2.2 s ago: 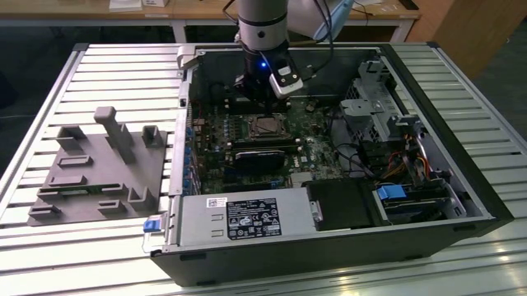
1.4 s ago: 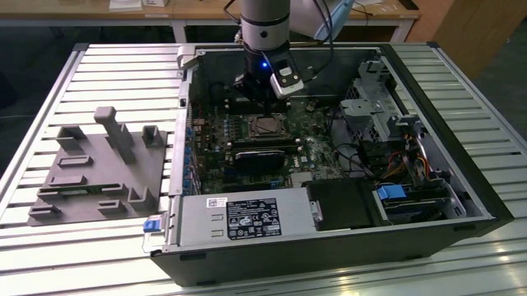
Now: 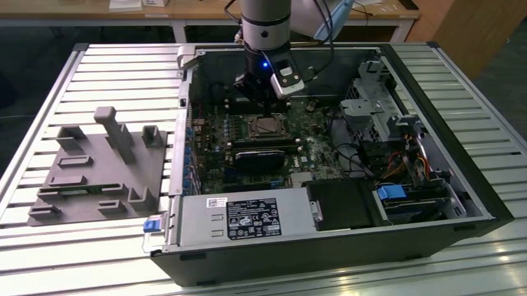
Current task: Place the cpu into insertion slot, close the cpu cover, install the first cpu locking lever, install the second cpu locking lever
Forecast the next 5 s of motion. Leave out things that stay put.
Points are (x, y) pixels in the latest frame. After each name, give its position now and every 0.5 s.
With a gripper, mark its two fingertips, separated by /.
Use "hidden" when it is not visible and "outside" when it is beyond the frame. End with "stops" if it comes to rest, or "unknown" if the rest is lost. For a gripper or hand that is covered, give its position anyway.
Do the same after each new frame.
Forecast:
gripper: (269, 113)/(269, 113) (269, 113)/(269, 113) (269, 116)/(269, 116) (270, 119)/(269, 119) (270, 122)/(270, 122) (271, 126)/(271, 126) (272, 129)/(271, 129) (271, 130)/(271, 130) stops

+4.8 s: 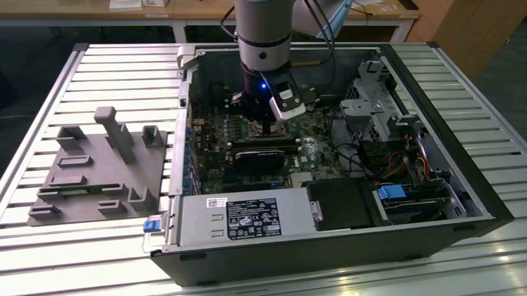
gripper: (268, 131)/(267, 131) (267, 131)/(266, 131) (265, 132)/(265, 132) (264, 133)/(264, 133) (263, 133)/(263, 133) (262, 134)/(262, 134) (260, 134)/(260, 134) (259, 135)/(259, 135) (257, 136)/(257, 136) (255, 136)/(255, 136) (252, 136)/(252, 136)

